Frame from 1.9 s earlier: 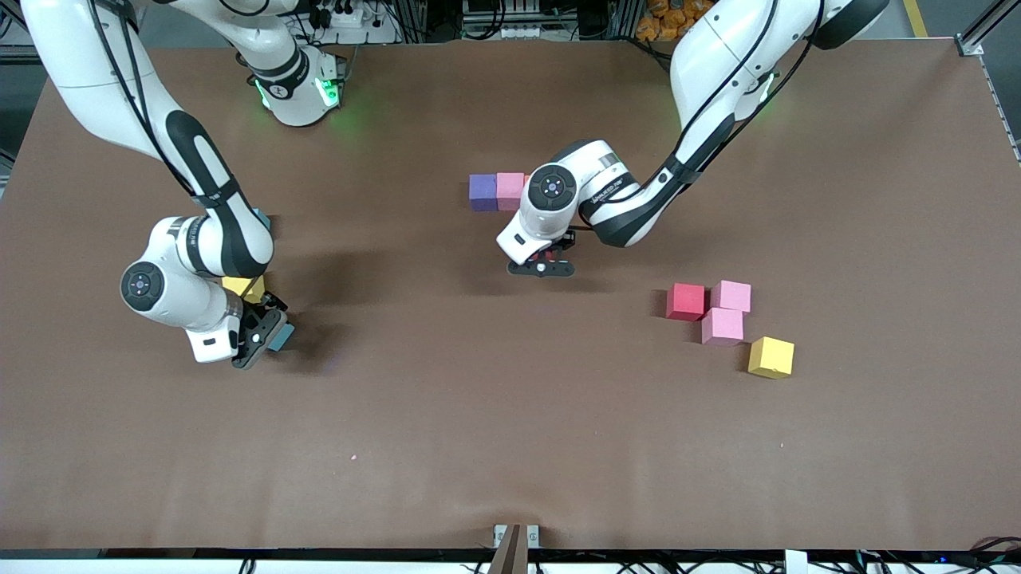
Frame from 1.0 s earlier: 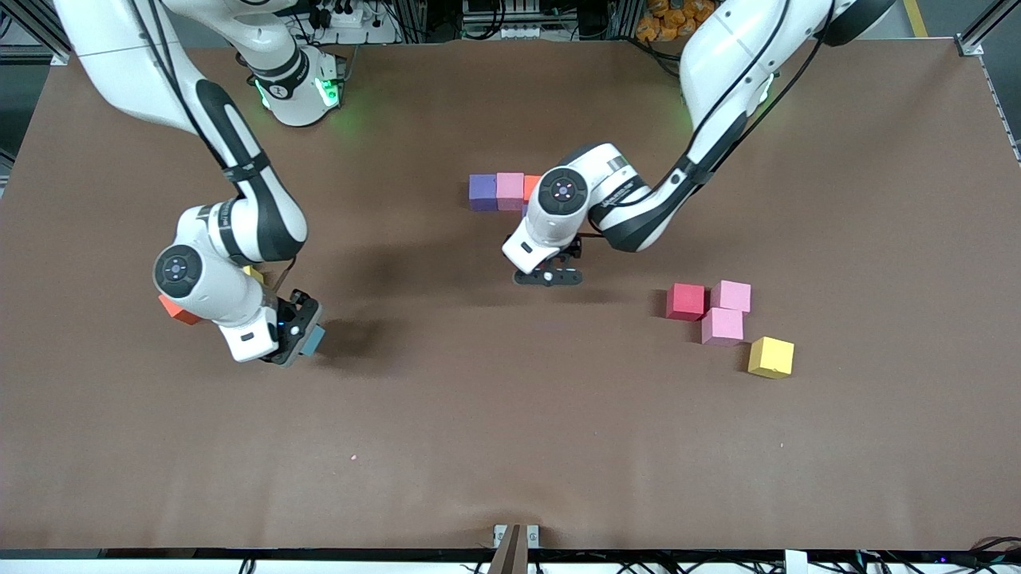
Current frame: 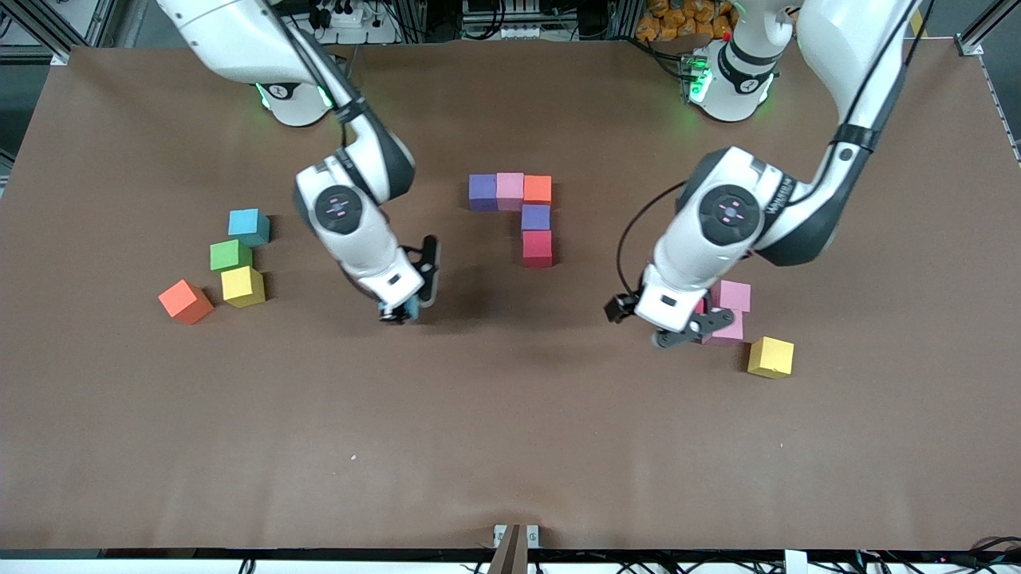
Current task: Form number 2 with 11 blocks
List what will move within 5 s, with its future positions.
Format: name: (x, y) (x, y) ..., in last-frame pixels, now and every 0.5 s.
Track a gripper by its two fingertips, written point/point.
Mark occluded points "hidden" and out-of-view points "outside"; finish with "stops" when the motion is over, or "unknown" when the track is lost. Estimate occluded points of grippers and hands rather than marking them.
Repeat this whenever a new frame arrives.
teal block: (404, 305) (433, 288) (462, 271) (490, 255) (499, 252) (504, 250) stops
robot's left gripper: (617, 319)/(661, 304) (693, 351)/(739, 340) (719, 350)/(766, 348) (715, 336)/(760, 334) (702, 326)/(746, 326) (714, 324)/(758, 327) (715, 322)/(758, 326) (708, 320)/(751, 325) (711, 323)/(750, 327) (716, 327)/(744, 330) (723, 336)/(749, 338)
robot's right gripper: (403, 318)/(406, 292) (450, 299)/(450, 275) (473, 288)/(473, 265) (494, 268)/(495, 245) (500, 268)/(501, 245) (507, 268)/(509, 245) (509, 266)/(510, 243) (513, 263)/(513, 240) (516, 262)/(516, 239) (513, 270)/(514, 234) (507, 261)/(507, 223)

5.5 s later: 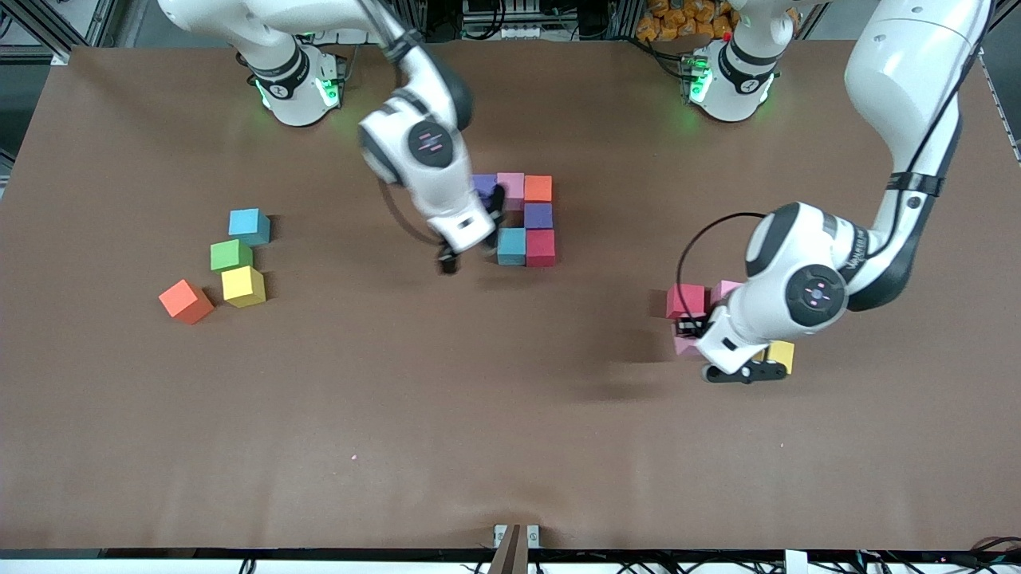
pink block: (696, 338) (624, 308) hidden (504, 254) (487, 245) (476, 236) (477, 236) stops
yellow block: (242, 287) (242, 287) (242, 287) (242, 287) (244, 288) (245, 288) (246, 289) (247, 289) (247, 297) (248, 303) (249, 308)
robot's left gripper: (686, 334)/(713, 333) (606, 304)/(632, 295) (543, 269)/(565, 255) (492, 256)/(506, 236) (460, 251)/(466, 227) (462, 244)/(462, 221) (475, 246)/(475, 224) (476, 250)/(476, 228) stops
robot's right gripper: (456, 266)/(464, 227) (336, 305)/(360, 268) (229, 319)/(260, 285) (200, 306)/(237, 280) (217, 295)/(253, 276) (227, 294)/(263, 277) (227, 295)/(263, 279) (234, 294)/(260, 282) (235, 302)/(257, 291) (235, 313)/(258, 299) (236, 315)/(259, 301)

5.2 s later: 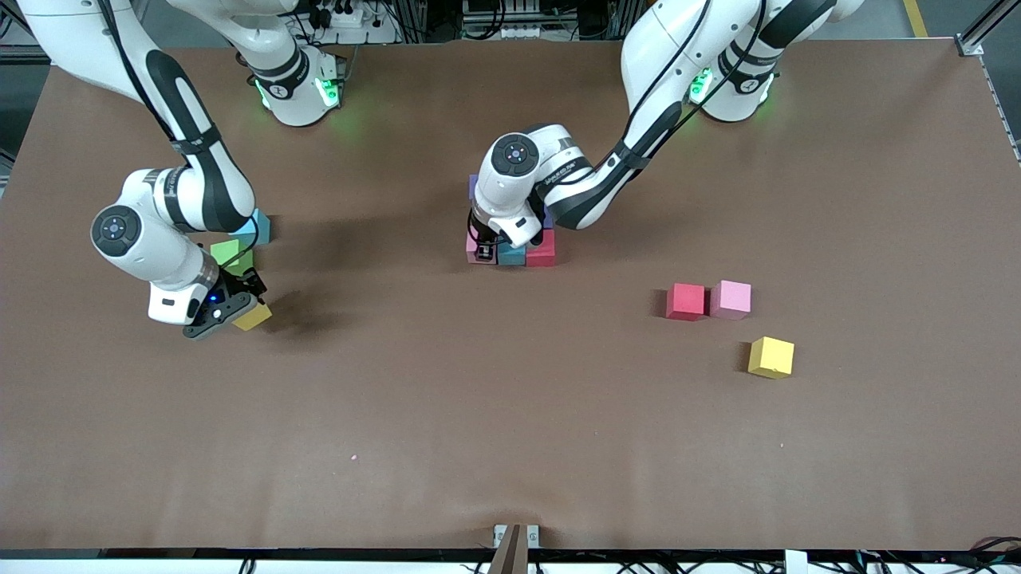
yellow block: (249, 311) (247, 314) (248, 314) (274, 316) (331, 314) (399, 306) (457, 294) (477, 280) stops
robot's left gripper: (479, 255)/(481, 233) (481, 256)/(482, 234) (483, 262)/(485, 225) (484, 253)/(487, 213) (536, 279)/(555, 239) (635, 303)/(674, 271) (712, 321)/(758, 298) (728, 294)/(776, 288) (702, 274)/(747, 277) (689, 279)/(732, 282) (674, 282)/(716, 284)
robot's right gripper: (236, 316)/(259, 302) (232, 319)/(256, 306) (235, 319)/(258, 305) (252, 322)/(275, 308) (319, 317)/(344, 308) (393, 307)/(419, 304) (453, 290)/(478, 290) (467, 282)/(491, 282) stops

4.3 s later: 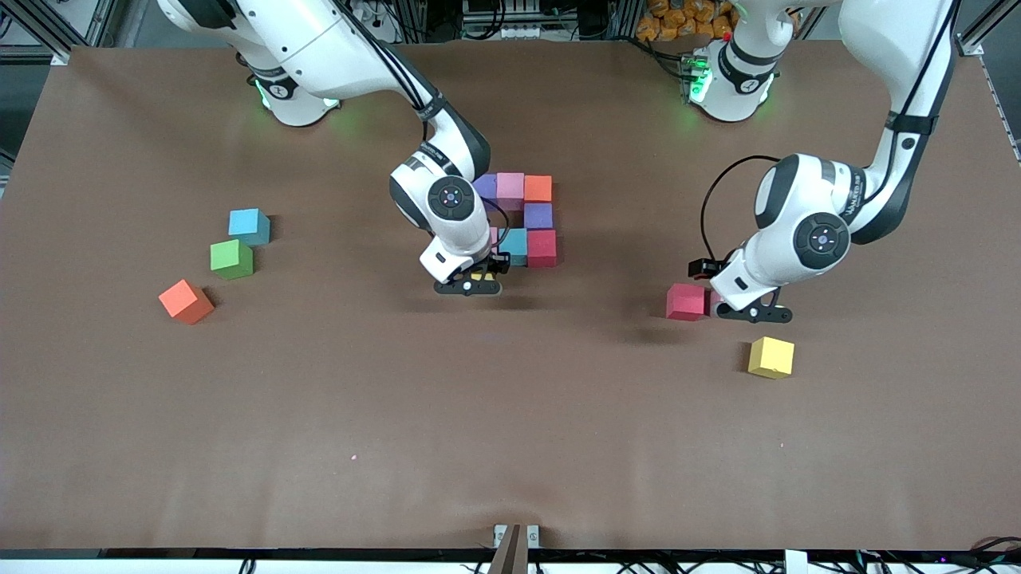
red block: (686, 301) (686, 301) (686, 301) (686, 301) (686, 301) (685, 302) (683, 304) (679, 320) (621, 326) (572, 344) (532, 347)
robot's left gripper: (697, 277)/(742, 280) (675, 281)/(718, 283) (669, 286)/(710, 288) (668, 290)/(710, 292) (668, 293)/(709, 295) (671, 297)/(711, 299) (669, 298)/(697, 300) (672, 314)/(697, 316) (608, 318)/(635, 323) (560, 342)/(586, 346) (519, 332)/(544, 336)
robot's right gripper: (468, 275)/(492, 275) (469, 276)/(493, 277) (471, 278)/(495, 279) (470, 278)/(494, 279) (464, 278)/(498, 278) (457, 282)/(499, 283) (385, 289)/(432, 288) (264, 298)/(309, 290) (189, 307)/(232, 290) (156, 311)/(196, 287) (167, 312)/(204, 286)

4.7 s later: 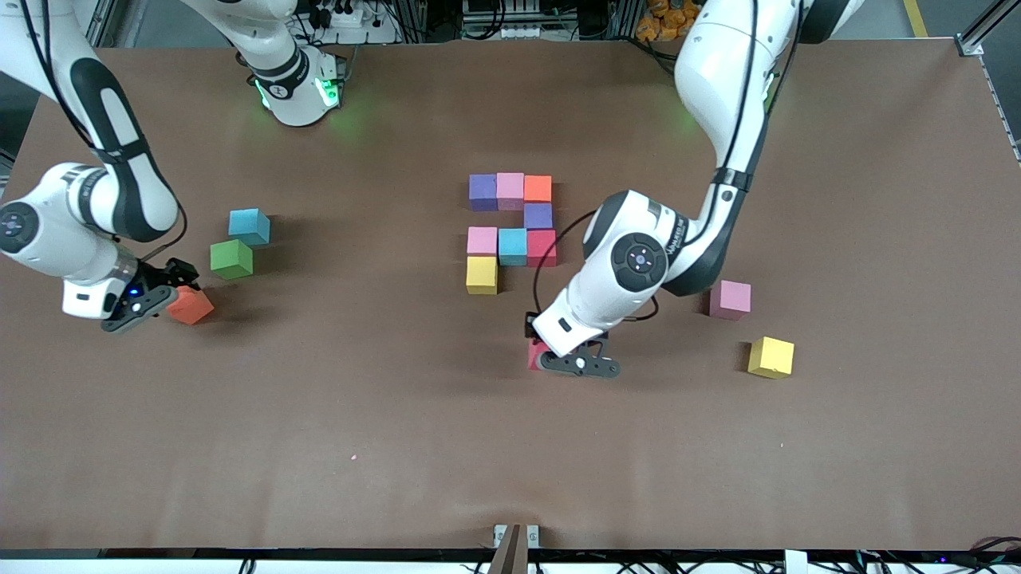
red block: (546, 352) (520, 342) (500, 332) (495, 325) (490, 318) (486, 312) (482, 312) (482, 312) (480, 307) stops
orange block: (187, 301) (188, 302) (189, 303) (190, 306) (192, 308) (196, 313) (206, 327) (210, 327) stops
robot's left gripper: (537, 342)/(563, 345) (508, 326)/(533, 329) (485, 323)/(510, 326) (470, 312)/(493, 313) (476, 303)/(500, 304) (474, 304)/(497, 305) (471, 304)/(494, 305) (471, 304)/(494, 305) (469, 300)/(492, 302) stops
robot's right gripper: (156, 312)/(194, 288) (167, 314)/(202, 287) (165, 313)/(200, 286) (169, 312)/(200, 288) (175, 314)/(199, 296) (178, 316)/(198, 300) (193, 332)/(214, 314) (195, 332)/(215, 314) (202, 333)/(222, 314) stops

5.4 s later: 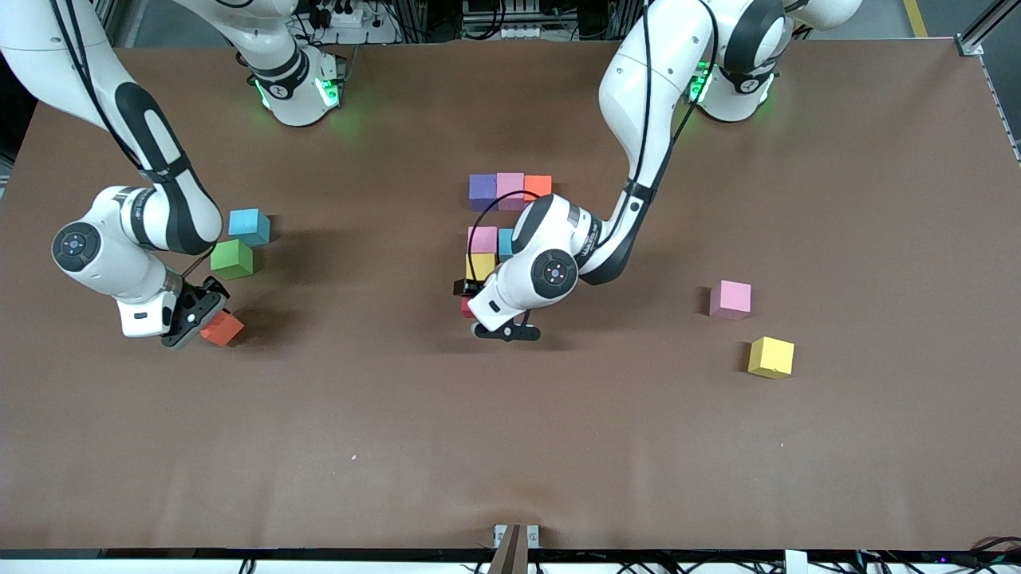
orange block: (219, 325) (228, 329) (269, 341) (354, 329) (426, 298) (477, 300) (504, 297) stops
robot's left gripper: (464, 293)/(503, 296) (462, 299)/(504, 302) (539, 301)/(588, 304) (654, 299)/(708, 296) (734, 283)/(787, 278) (738, 272)/(786, 273) (730, 280)/(775, 283) (713, 289)/(754, 292) (713, 292)/(754, 296) (715, 296)/(751, 301) (720, 301)/(746, 304)
robot's right gripper: (205, 332)/(224, 313) (208, 334)/(227, 314) (253, 352)/(269, 329) (344, 346)/(350, 319) (419, 314)/(419, 287) (469, 313)/(467, 286) (502, 308)/(500, 282) (514, 309)/(513, 284) (510, 314)/(508, 290) stops

